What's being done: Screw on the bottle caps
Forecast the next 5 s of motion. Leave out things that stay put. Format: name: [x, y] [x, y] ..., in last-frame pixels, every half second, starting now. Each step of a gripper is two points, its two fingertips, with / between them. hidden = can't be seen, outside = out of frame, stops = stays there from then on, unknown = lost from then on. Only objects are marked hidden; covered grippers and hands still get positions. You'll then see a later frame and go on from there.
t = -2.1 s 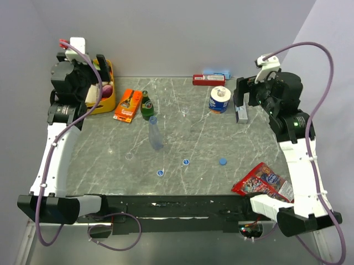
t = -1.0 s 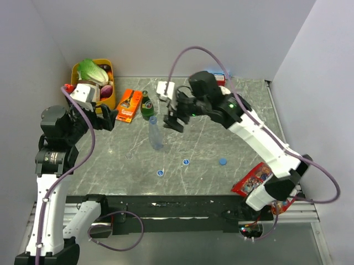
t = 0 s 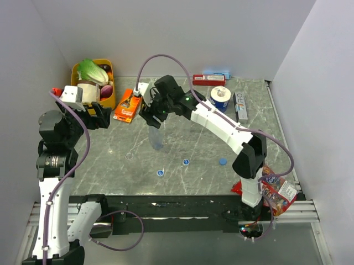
blue-tinted plastic bottle: [155, 134] [156, 134] [155, 120] [167, 115] [167, 118] [166, 118] [165, 118] [165, 117] [165, 116] [162, 110] [161, 108]
robot's left gripper: [88, 105]/[110, 107] [90, 107]/[111, 109] [112, 105]/[128, 114] [143, 108]/[153, 126] [165, 116]/[172, 135] [167, 118]/[173, 136] [170, 123]/[173, 136] [171, 126]/[173, 136] [171, 127]/[173, 136] [167, 123]/[170, 131] [164, 123]/[167, 131]
robot's right gripper: [148, 124]/[154, 111] [150, 122]/[153, 115] [148, 101]/[151, 93] [172, 103]/[175, 95] [168, 109]/[170, 100] [167, 110]/[170, 101] [166, 109]/[169, 101] [166, 108]/[169, 100] [165, 110]/[168, 100] [209, 121]/[218, 103] [224, 165]/[222, 152]

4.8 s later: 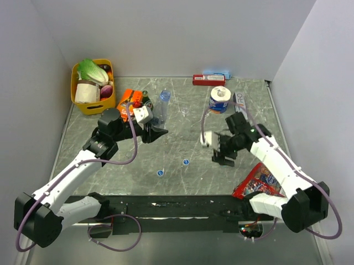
robot's right gripper: [220, 164]/[220, 149] [224, 162]/[221, 154] [226, 165]/[220, 156] [225, 164]/[220, 157] [226, 166]/[221, 159] [225, 166]/[220, 159] [225, 167]/[221, 160] stops

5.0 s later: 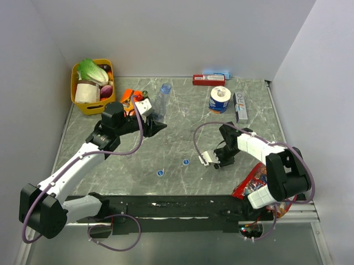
blue-tinted plastic bottle: [160, 103] [174, 99] [182, 125] [183, 138] [185, 151] [185, 154] [184, 155] [183, 155] [182, 156] [180, 156] [178, 156]
plain blue bottle cap: hidden hidden hidden hidden [200, 139] [199, 146] [197, 148] [195, 149] [193, 150] [190, 150] [188, 149]
robot's left gripper: [163, 118]/[167, 125] [175, 115]/[178, 122] [185, 135]/[187, 144] [187, 157]/[187, 166] [186, 159]/[186, 168] [185, 158]/[185, 166] [184, 157]/[184, 166] [184, 157]/[184, 166] [183, 157]/[183, 166] [181, 156]/[182, 165] [178, 155]/[180, 163]
robot's right gripper: [221, 166]/[218, 161] [220, 144]/[219, 138] [220, 122]/[221, 115] [215, 136]/[214, 128] [202, 140]/[199, 133] [201, 151]/[197, 144] [200, 152]/[196, 145] [198, 153]/[194, 146] [197, 154]/[192, 147] [194, 154]/[190, 147] [190, 154]/[188, 146]

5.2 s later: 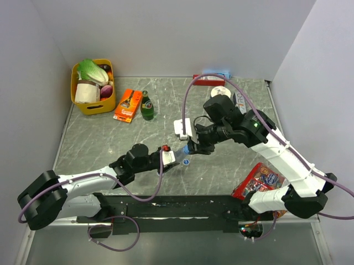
blue-tinted plastic bottle: [177, 156] [178, 150] [179, 144] [181, 141] [184, 147] [186, 153] [186, 154] [185, 152] [186, 144] [193, 130] [196, 134]
plain blue bottle cap: [187, 149] [186, 142] [186, 134] [188, 130] [194, 140] [197, 148] [197, 150] [195, 147] [195, 138] [202, 120] [207, 126]
robot's left gripper: [177, 154]/[179, 162] [176, 152]/[180, 159] [179, 147]/[183, 154] [182, 146]/[185, 154] [186, 152]/[186, 161] [186, 154]/[185, 163] [186, 154]/[185, 163] [185, 153]/[185, 161] [182, 147]/[185, 155] [186, 138]/[190, 145] [188, 141]/[190, 149]
robot's right gripper: [189, 153]/[188, 146] [189, 146]/[191, 140] [189, 146]/[195, 133] [195, 143]/[199, 120] [207, 148]/[201, 127] [206, 156]/[197, 143] [201, 154]/[193, 145] [199, 153]/[194, 147] [195, 139]/[195, 132] [198, 104]/[205, 98] [215, 153]/[213, 134]

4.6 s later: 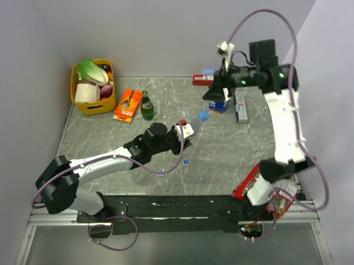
blue-tinted plastic bottle: [194, 126] [196, 136] [197, 142] [195, 138] [194, 129] [204, 124] [215, 121] [218, 123] [218, 125] [218, 125] [216, 124]
plain blue bottle cap: [204, 115] [208, 129] [209, 137] [206, 132] [200, 123] hidden hidden hidden hidden hidden [212, 107]
robot's left gripper: [188, 136]/[192, 143] [189, 142]/[190, 150] [189, 145]/[189, 153] [188, 143]/[188, 152] [186, 138]/[189, 146] [184, 129]/[193, 147] [185, 124]/[192, 143] [171, 95]/[183, 116] [166, 96]/[179, 116] stops
robot's right gripper: [202, 99]/[208, 89] [216, 154]/[212, 135] [211, 147]/[207, 133] [209, 141]/[207, 134] [198, 126]/[200, 120] [209, 129]/[211, 123] [222, 114]/[226, 109] [221, 113]/[225, 108] [219, 115]/[223, 111] stops

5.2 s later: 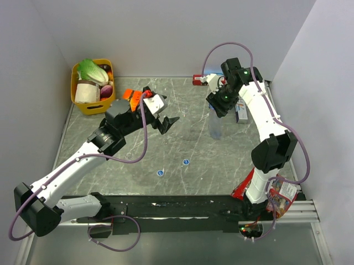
blue-tinted plastic bottle: [214, 123] [189, 117] [183, 117] stops
plain blue bottle cap: [212, 107] [174, 104] [168, 105] stops
colourless clear plastic bottle: [184, 125] [184, 125] [184, 125] [184, 125] [184, 125] [182, 123] [178, 120] [175, 116] [172, 116] [160, 108] [147, 98]
robot's left gripper: [167, 98]/[179, 117] [167, 99]/[179, 118] [140, 92]/[157, 105] [124, 93]/[143, 104] [125, 94]/[144, 105] [137, 101]/[152, 114] [157, 112]/[166, 128] [170, 116]/[178, 134] [175, 122]/[179, 136] [167, 123]/[170, 132] [140, 101]/[147, 108]
robot's right gripper: [219, 117]/[225, 109] [218, 117]/[225, 109] [193, 111]/[202, 98] [181, 113]/[188, 102] [183, 112]/[187, 106] [181, 114]/[183, 110] [187, 105]/[188, 98] [180, 109]/[181, 103] [179, 111]/[180, 105] [192, 115]/[197, 95] [196, 151]/[189, 142]

